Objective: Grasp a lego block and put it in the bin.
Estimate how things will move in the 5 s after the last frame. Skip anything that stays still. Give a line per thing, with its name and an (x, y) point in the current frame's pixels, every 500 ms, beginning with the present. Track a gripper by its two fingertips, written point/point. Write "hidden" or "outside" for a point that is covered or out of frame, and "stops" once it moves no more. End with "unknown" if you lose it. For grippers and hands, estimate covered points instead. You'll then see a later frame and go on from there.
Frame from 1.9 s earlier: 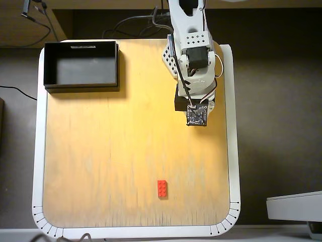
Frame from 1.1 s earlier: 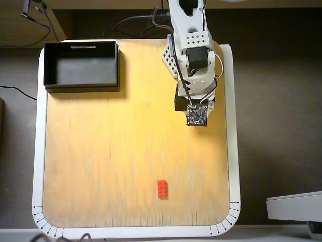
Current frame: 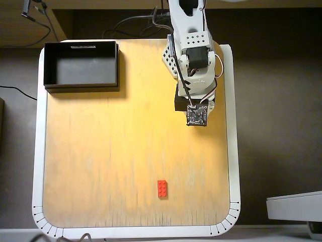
gripper: (225, 168)/(224, 168) (225, 168)/(224, 168) (225, 168)/(224, 168) (229, 167)/(229, 167) (231, 167)/(230, 167) (215, 171)/(214, 171) (192, 203)/(192, 203) outside outside outside outside

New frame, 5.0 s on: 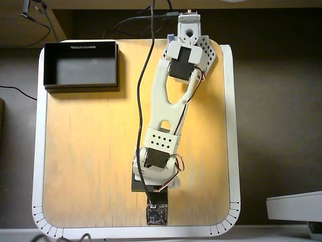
red lego block: hidden hidden hidden hidden hidden (110, 136) (68, 65) (63, 57) (69, 57) (74, 58) (67, 60)
gripper: outside outside outside outside outside (67, 194)/(68, 193) outside outside outside outside/(4, 70) outside/(10, 73)

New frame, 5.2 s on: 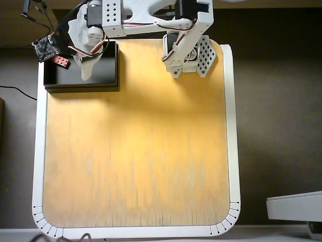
gripper: outside/(15, 75) outside (29, 124)/(30, 124) (166, 170)/(166, 171) (227, 147)/(227, 147) (225, 164)/(224, 164) (217, 170)/(217, 170) stops

